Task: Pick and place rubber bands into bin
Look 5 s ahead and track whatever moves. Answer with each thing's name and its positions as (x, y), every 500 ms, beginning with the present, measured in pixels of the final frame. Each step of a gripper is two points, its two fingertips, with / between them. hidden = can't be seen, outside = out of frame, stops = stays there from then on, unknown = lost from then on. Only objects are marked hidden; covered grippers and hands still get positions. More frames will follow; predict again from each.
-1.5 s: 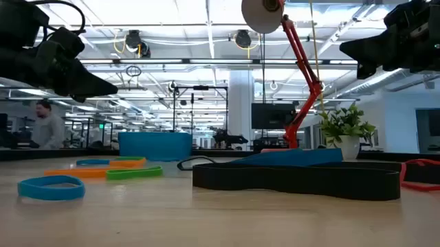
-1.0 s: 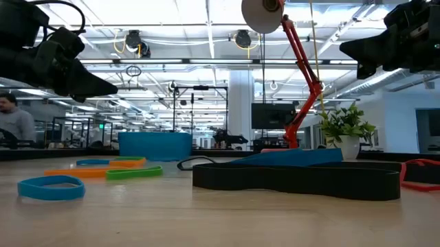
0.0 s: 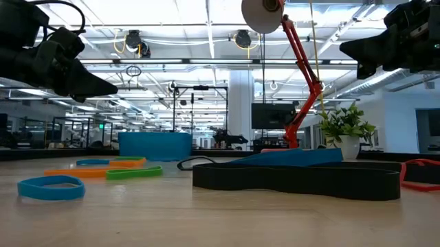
robot's left gripper: (118, 92)/(117, 90) (118, 91)/(117, 90) (118, 91)/(117, 90) (118, 91)/(117, 90) (119, 94)/(119, 94) (121, 88)/(121, 88) (127, 59)/(127, 57) (149, 111)/(148, 111) (168, 132)/(168, 133) (167, 131)/(168, 132) (164, 133)/(165, 134)
robot's right gripper: (342, 52)/(341, 52) (342, 52)/(341, 52) (342, 52)/(341, 52) (342, 51)/(341, 52) (342, 53)/(341, 54) (342, 53)/(341, 54) (341, 50)/(341, 50) (334, 56)/(334, 56) (334, 60)/(334, 61) stops

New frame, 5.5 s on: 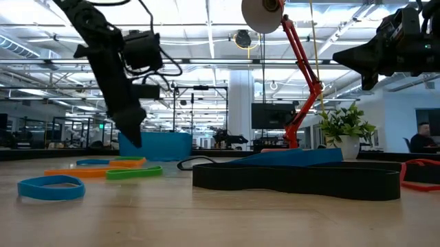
green rubber band: (129, 158) (129, 158) (129, 158) (129, 158) (129, 158) (130, 158) (131, 158) (147, 129) (161, 98) (151, 120) hidden
robot's left gripper: (135, 143)/(139, 148) (133, 151)/(139, 155) (137, 151)/(144, 153) (138, 150)/(146, 152) (138, 151)/(147, 152) (142, 164)/(151, 165) (145, 166)/(145, 166) (160, 123)/(160, 123) (171, 67)/(171, 67) (157, 112)/(157, 112) (154, 146)/(154, 146)

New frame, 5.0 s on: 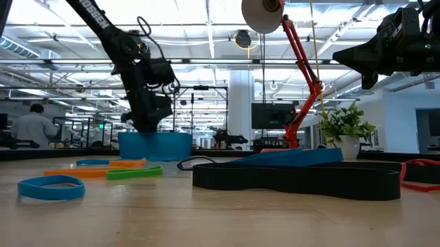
thin rubber band: (159, 161) (159, 161) (159, 161) (159, 161) (159, 161) (159, 161) (159, 161) (159, 161) (159, 161) (158, 140) (158, 119)
robot's left gripper: (154, 146)/(154, 146) (153, 148)/(154, 148) (152, 139)/(159, 140) (160, 96)/(168, 91) (175, 90)/(174, 82) (167, 147)/(162, 147) (161, 158)/(157, 161) (159, 159)/(159, 160) (158, 159)/(158, 159) (165, 109)/(165, 109) (163, 69)/(163, 69)

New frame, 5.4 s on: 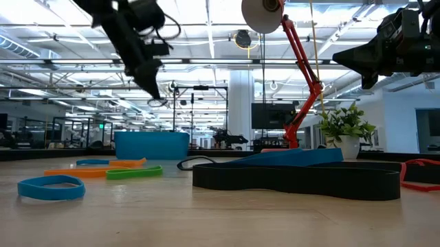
robot's left gripper: (159, 101)/(159, 101) (152, 136)/(153, 136) (151, 141)/(151, 142) (156, 137)/(158, 138) (159, 106)/(163, 106) (139, 73)/(136, 67) (93, 114)/(91, 110) (97, 138)/(93, 135) (95, 160)/(90, 160) (93, 167)/(88, 168) (91, 165)/(85, 166)

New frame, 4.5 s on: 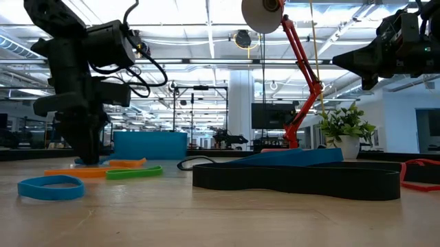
blue rubber band: (95, 161) (94, 160) (94, 160) (92, 161) (93, 157) (107, 137) (130, 116) (153, 96) (169, 96) hidden hidden
robot's left gripper: (93, 167)/(88, 168) (90, 164)/(85, 166) (89, 162)/(84, 165) (91, 161)/(87, 164) (91, 163)/(91, 163) (132, 113)/(132, 113) (178, 53)/(178, 53) (178, 42)/(178, 42) (168, 96)/(168, 96) (162, 137)/(162, 137) (161, 138)/(162, 139)

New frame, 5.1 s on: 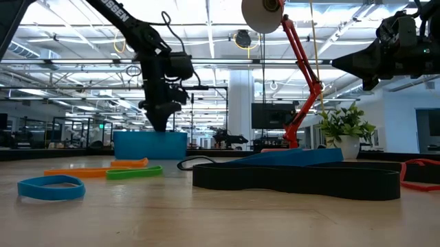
robot's left gripper: (161, 137)/(162, 137) (164, 114)/(165, 114) (171, 84)/(170, 83) (142, 104)/(140, 103) (149, 129)/(148, 130) (154, 128)/(153, 128) (155, 127)/(151, 129) (149, 143)/(144, 144) (142, 162)/(138, 164) stops

